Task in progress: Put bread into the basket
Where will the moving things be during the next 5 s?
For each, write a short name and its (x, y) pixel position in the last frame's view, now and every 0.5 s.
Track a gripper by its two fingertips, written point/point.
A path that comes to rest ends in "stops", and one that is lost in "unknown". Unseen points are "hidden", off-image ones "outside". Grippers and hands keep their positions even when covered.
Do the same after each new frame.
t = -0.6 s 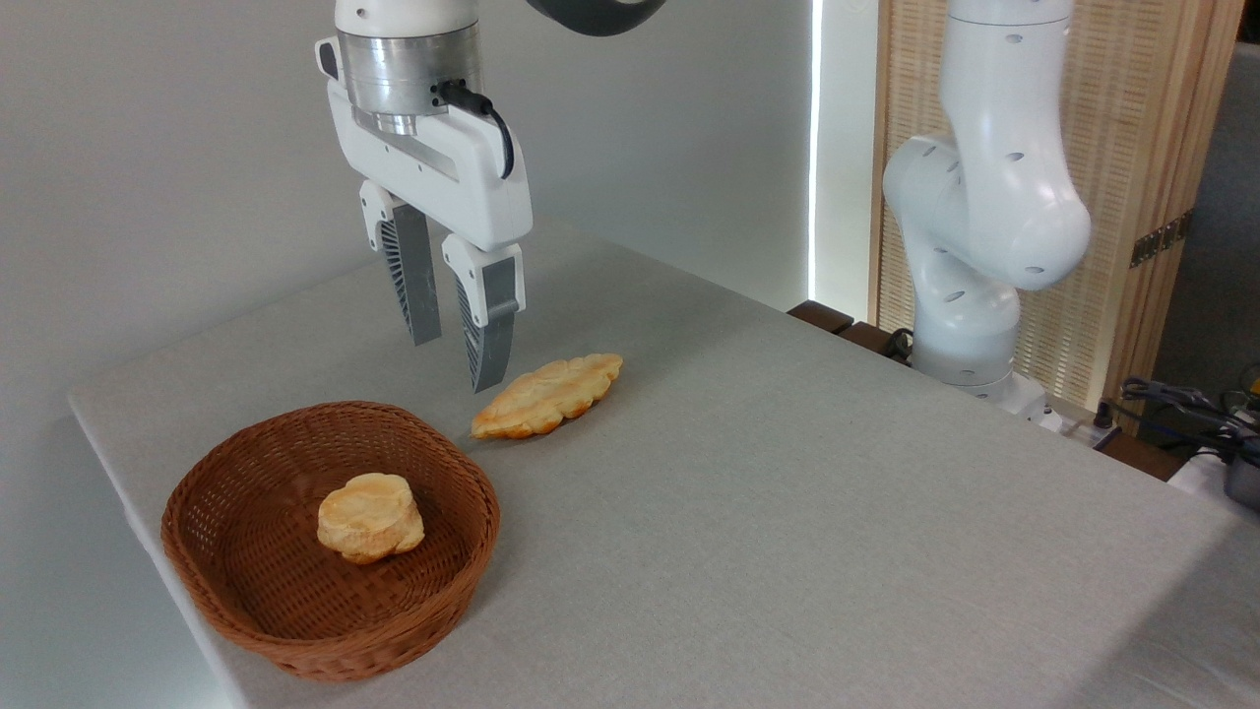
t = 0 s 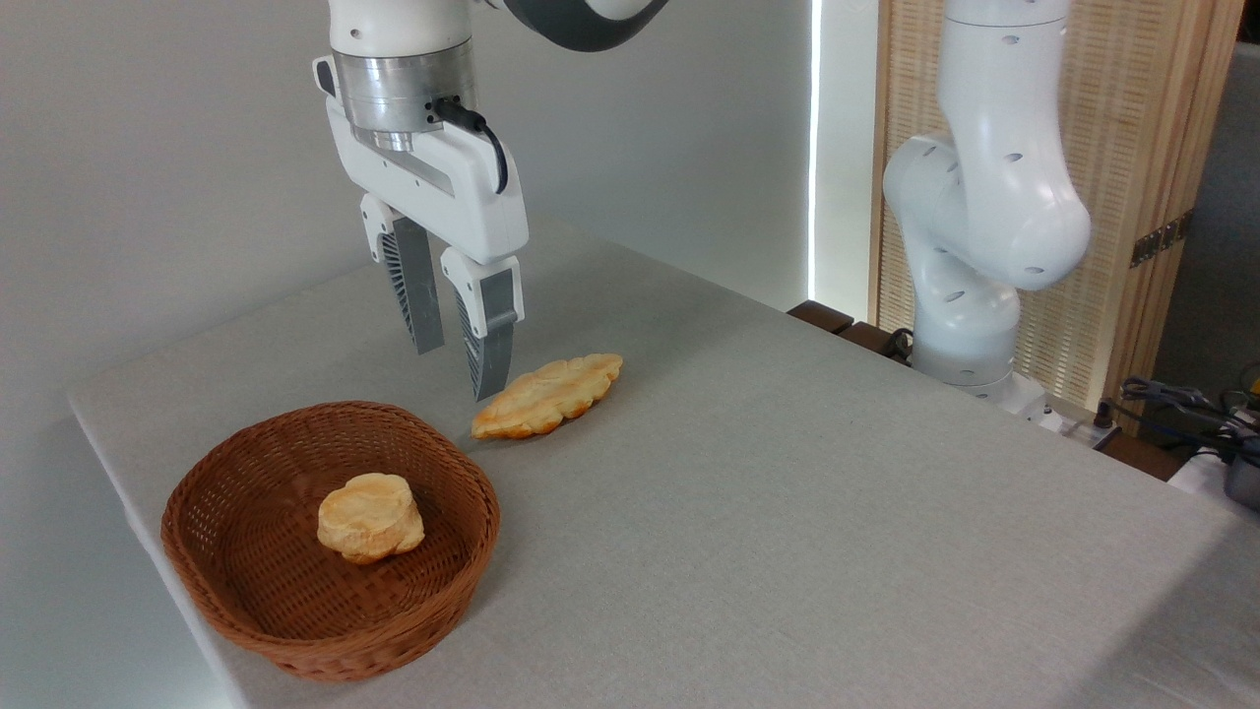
long ridged golden bread: (549, 396) (549, 396) (549, 396) (549, 396) (549, 396) (548, 396) (501, 392) (423, 386) (355, 405) (305, 454) (278, 477)
robot gripper: (486, 400)/(427, 353) (504, 410)/(453, 365) (521, 419)/(478, 377) (541, 421)/(502, 381) (552, 425)/(515, 386) (547, 423)/(520, 393) (499, 415)/(476, 389) (425, 407)/(400, 377) (360, 429)/(332, 395) (331, 472)/(295, 429) (335, 477)/(287, 421)

